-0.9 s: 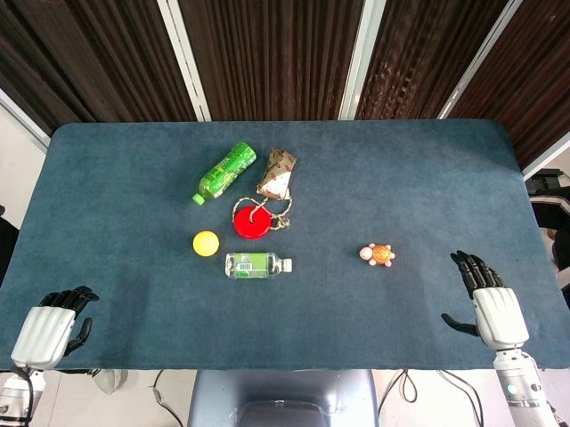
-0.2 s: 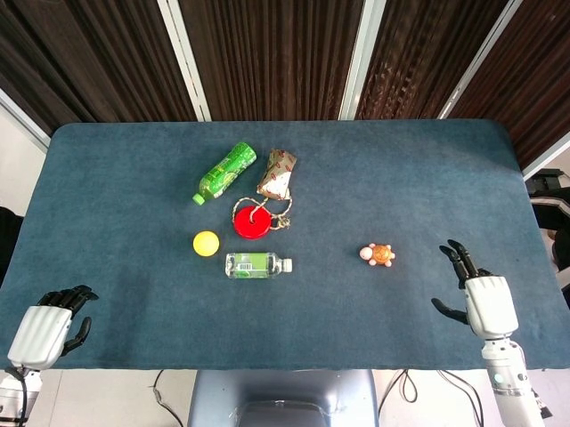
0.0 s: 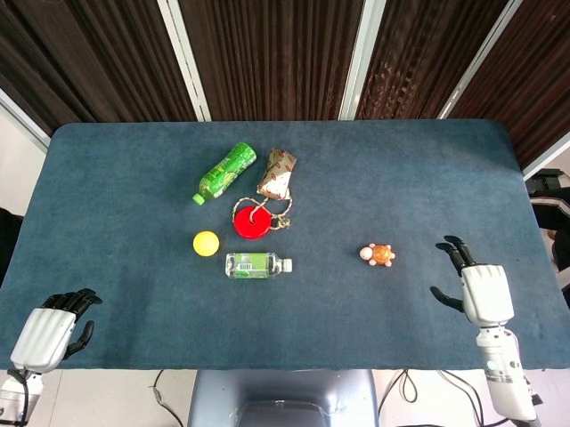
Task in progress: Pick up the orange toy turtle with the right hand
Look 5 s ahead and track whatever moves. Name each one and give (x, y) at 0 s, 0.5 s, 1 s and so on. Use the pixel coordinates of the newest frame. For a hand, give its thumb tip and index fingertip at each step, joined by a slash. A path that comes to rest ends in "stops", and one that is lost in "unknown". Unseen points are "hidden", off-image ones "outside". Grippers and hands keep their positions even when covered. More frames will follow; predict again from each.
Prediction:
right hand: (431, 288)/(436, 246) (404, 272)/(407, 235) (388, 266)/(390, 234) (376, 268)/(378, 237) (370, 267)/(371, 243) (370, 264)/(371, 247) (372, 261)/(373, 246) (370, 267)/(372, 251) (370, 276)/(374, 244) (367, 271)/(366, 239) (362, 267)/(362, 244)

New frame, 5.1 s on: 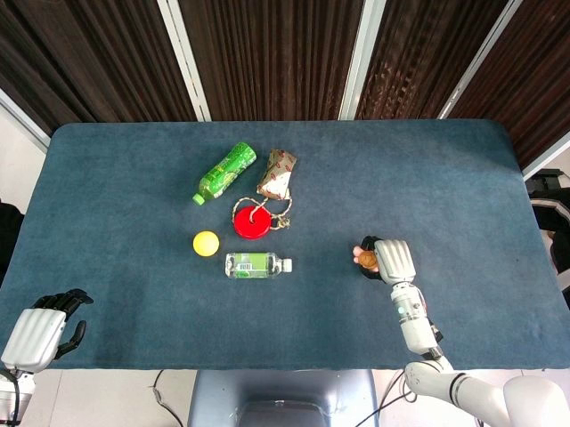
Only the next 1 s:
right hand: (361, 266)/(362, 246) (362, 270)/(362, 251) (367, 283)/(369, 249)

